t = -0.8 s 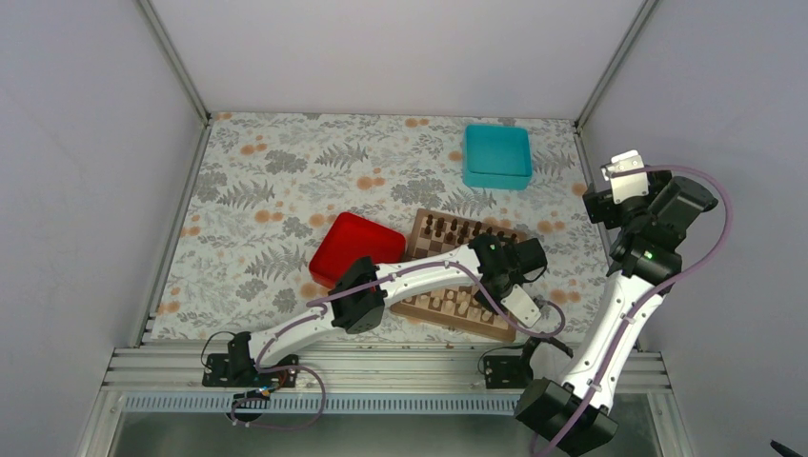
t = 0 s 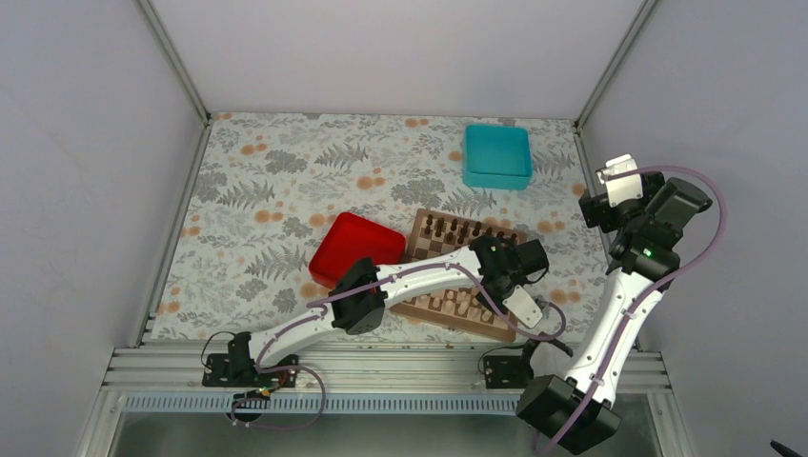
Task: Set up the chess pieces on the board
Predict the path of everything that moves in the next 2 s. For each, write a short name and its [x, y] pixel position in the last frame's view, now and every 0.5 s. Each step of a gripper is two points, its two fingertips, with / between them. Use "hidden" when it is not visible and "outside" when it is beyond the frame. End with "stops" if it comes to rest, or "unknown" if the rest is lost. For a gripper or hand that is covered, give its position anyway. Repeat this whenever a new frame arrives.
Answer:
robot's left gripper: [510, 304]/[506, 309] [511, 308]/[505, 314] [518, 301]/[512, 308] [497, 219]/[483, 248] [278, 85]/[310, 119]
robot's right gripper: [588, 191]/[638, 174] [587, 192]/[637, 174] [585, 192]/[634, 174] [583, 194]/[629, 176] [576, 185]/[618, 172]

